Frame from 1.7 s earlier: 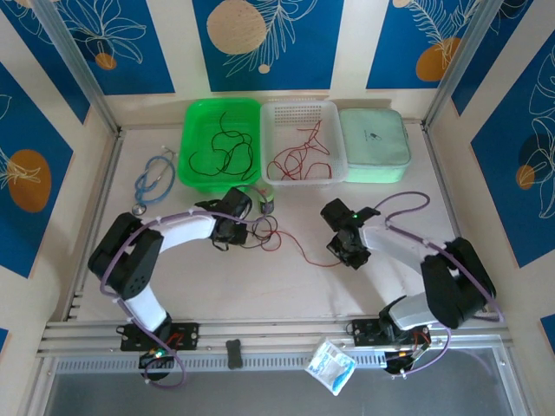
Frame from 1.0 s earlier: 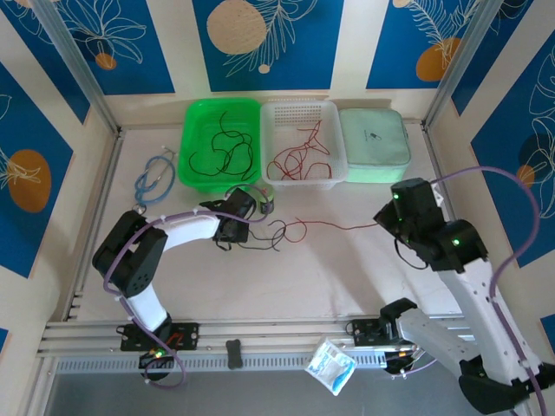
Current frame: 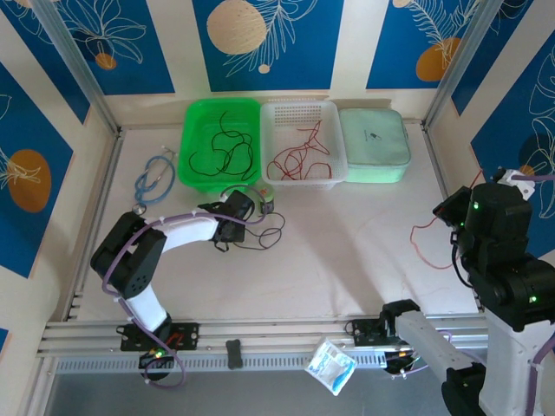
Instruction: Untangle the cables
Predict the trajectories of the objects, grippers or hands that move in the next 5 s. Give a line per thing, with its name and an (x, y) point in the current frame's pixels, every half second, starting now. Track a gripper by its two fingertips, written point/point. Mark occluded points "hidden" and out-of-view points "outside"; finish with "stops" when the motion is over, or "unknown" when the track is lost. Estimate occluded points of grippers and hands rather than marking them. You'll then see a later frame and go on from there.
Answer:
red cable: (431, 236) (394, 213) (347, 165) (315, 140) (301, 144) (293, 156) (292, 151) stops
black cable: (262, 233) (258, 234) (257, 234) (257, 234) (257, 234) (257, 234) (257, 234) (255, 234) (244, 236) (236, 237) (236, 237)
robot's left gripper: (228, 233)/(228, 233) (213, 229)/(229, 231) (207, 207)/(239, 211) (202, 210)/(235, 214) (200, 217)/(231, 219) (197, 229)/(225, 229) (205, 233)/(228, 234) (229, 237)/(246, 238) (219, 246)/(234, 244) (170, 241)/(187, 235) (209, 234)/(226, 233)
robot's right gripper: (466, 192)/(467, 192) (453, 172)/(453, 172) (391, 105)/(391, 105) (351, 57)/(351, 57) (322, 106)/(322, 106) (305, 148)/(315, 150) (296, 128)/(316, 130) (309, 150)/(329, 151) (322, 177)/(340, 179) (325, 184)/(342, 187) (333, 191)/(348, 195)

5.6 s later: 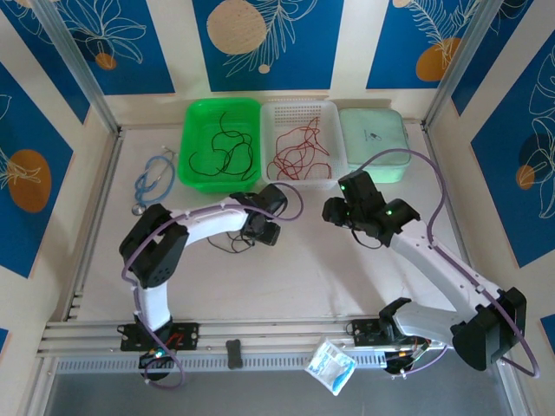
black cable: (236, 237) (236, 236) (233, 232) (237, 226) (245, 219) (258, 217) (258, 216) (257, 206) (265, 241) (261, 263) (262, 255)
robot's left gripper: (254, 231)/(270, 237) (257, 230)/(259, 231) (245, 200)/(245, 201) (245, 187)/(246, 187) (249, 181)/(251, 182) (250, 175)/(252, 176) (251, 172)/(253, 173) (246, 162)/(249, 164) (202, 154)/(205, 156) (185, 155)/(199, 161) (242, 233)/(260, 240)
robot's right gripper: (331, 210)/(345, 213) (334, 211)/(348, 215) (327, 218)/(341, 220) (279, 242)/(293, 241) (259, 225)/(274, 228) (261, 230)/(276, 236) (264, 239)/(280, 245) (270, 241)/(282, 244) (292, 245)/(295, 246) (302, 247)/(302, 247) (306, 232)/(306, 232)

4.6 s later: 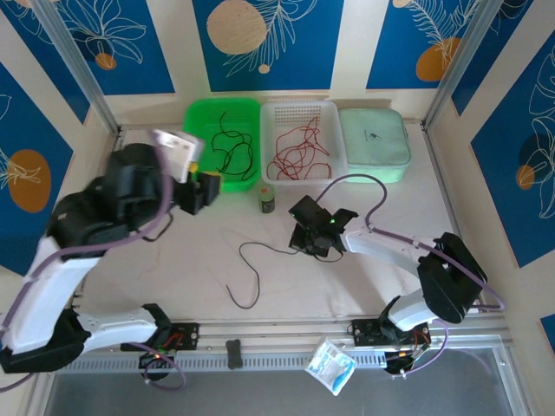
black cable: (259, 265) (263, 253) (264, 249) (268, 237) (274, 221) (222, 182) (252, 130) (222, 128) (231, 133) (227, 142) (226, 153)
robot's left gripper: (200, 166)/(220, 175) (241, 240)/(261, 247) (244, 255)/(264, 260) (243, 245)/(246, 246) (225, 219)/(225, 219) (207, 161)/(207, 161) (206, 110)/(206, 110) (204, 104)/(204, 104) (203, 108)/(203, 108) (220, 119)/(220, 119) (222, 140)/(238, 135)
robot's right gripper: (302, 245)/(302, 245) (306, 232)/(306, 232) (310, 229)/(310, 229) (323, 223)/(323, 223) (339, 219)/(339, 219) (332, 214)/(343, 221) (329, 216)/(340, 223) (338, 225)/(349, 232) (333, 244)/(344, 251) (338, 247)/(349, 255) (337, 248)/(348, 255)

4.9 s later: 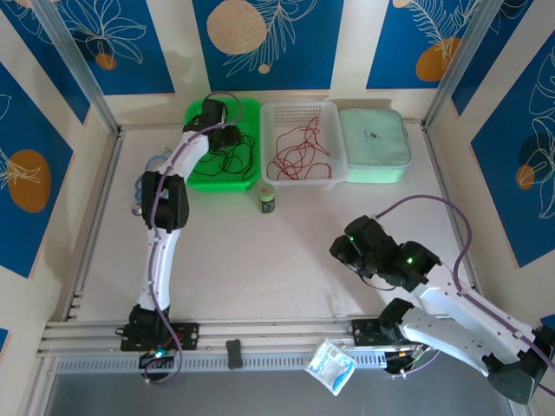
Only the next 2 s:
robot's left gripper: (223, 143)/(235, 139) (212, 115)/(237, 108) (179, 146)/(210, 147) (153, 213)/(184, 210) (158, 197)/(189, 197)
robot's right gripper: (337, 248)/(349, 255) (336, 247)/(348, 254) (358, 218)/(384, 225) (364, 211)/(388, 214) (353, 188)/(380, 188)

